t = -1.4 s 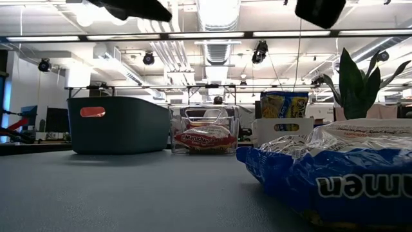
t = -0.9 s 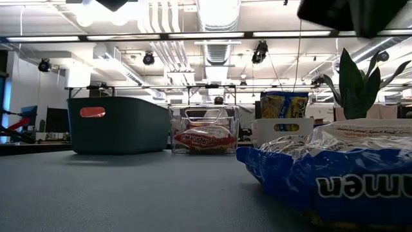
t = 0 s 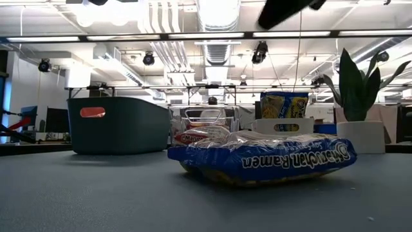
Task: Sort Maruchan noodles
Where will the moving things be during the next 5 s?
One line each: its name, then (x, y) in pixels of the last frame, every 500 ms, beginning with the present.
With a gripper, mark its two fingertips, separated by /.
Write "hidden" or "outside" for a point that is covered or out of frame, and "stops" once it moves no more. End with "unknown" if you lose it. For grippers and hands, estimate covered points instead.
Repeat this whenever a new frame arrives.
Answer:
blue Maruchan ramen packet: (263, 158) (263, 158) (263, 158) (263, 156) (264, 153) (263, 153) (259, 149) (254, 147) (252, 144) (256, 124) (263, 95)
robot's left gripper: outside (169, 4)/(169, 4) (222, 123)/(222, 123) (213, 142)/(213, 142) (204, 155)/(204, 155) (203, 158)/(203, 158) (202, 149)/(202, 149) (200, 144)/(200, 144) (201, 141)/(201, 141) (186, 82)/(186, 82) (162, 4)/(162, 4)
robot's right gripper: (264, 28)/(264, 28) (327, 44)/(327, 44) (268, 112)/(268, 113) (294, 117)/(297, 134) (310, 116)/(318, 146) (279, 112)/(288, 157) (261, 104)/(267, 145) (256, 108)/(263, 146) (258, 122)/(260, 132) (249, 85)/(250, 94) (245, 16)/(247, 21)

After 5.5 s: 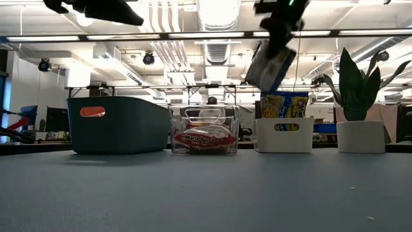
blue Maruchan ramen packet: (270, 66) (271, 86) (273, 106) (272, 115) (270, 118) (269, 122) (268, 126) (268, 126) (269, 127) (271, 128) hidden
robot's right gripper: (269, 57)/(270, 57) (268, 92)/(268, 91) (269, 99)/(268, 96) (269, 99)/(268, 97) (267, 100)/(267, 96) (262, 83)/(262, 79) (255, 75)/(257, 75) (247, 95)/(247, 95) (250, 111)/(250, 111) (244, 111)/(244, 111) (249, 101)/(249, 101)

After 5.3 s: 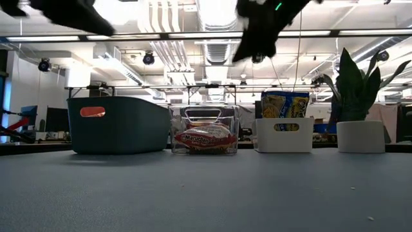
robot's left gripper: (117, 34)/(117, 34) outside outside (130, 4)/(130, 4) (109, 22)/(109, 22) (105, 52)/(105, 52) (106, 61)/(106, 61) (108, 68)/(108, 68) (108, 71)/(108, 71) stops
robot's right gripper: (233, 66)/(233, 66) (265, 32)/(265, 32) (272, 34)/(272, 34) (305, 4)/(305, 4) (334, 8)/(334, 8) (332, 26)/(332, 26) (331, 36)/(331, 36) (326, 67)/(326, 67) stops

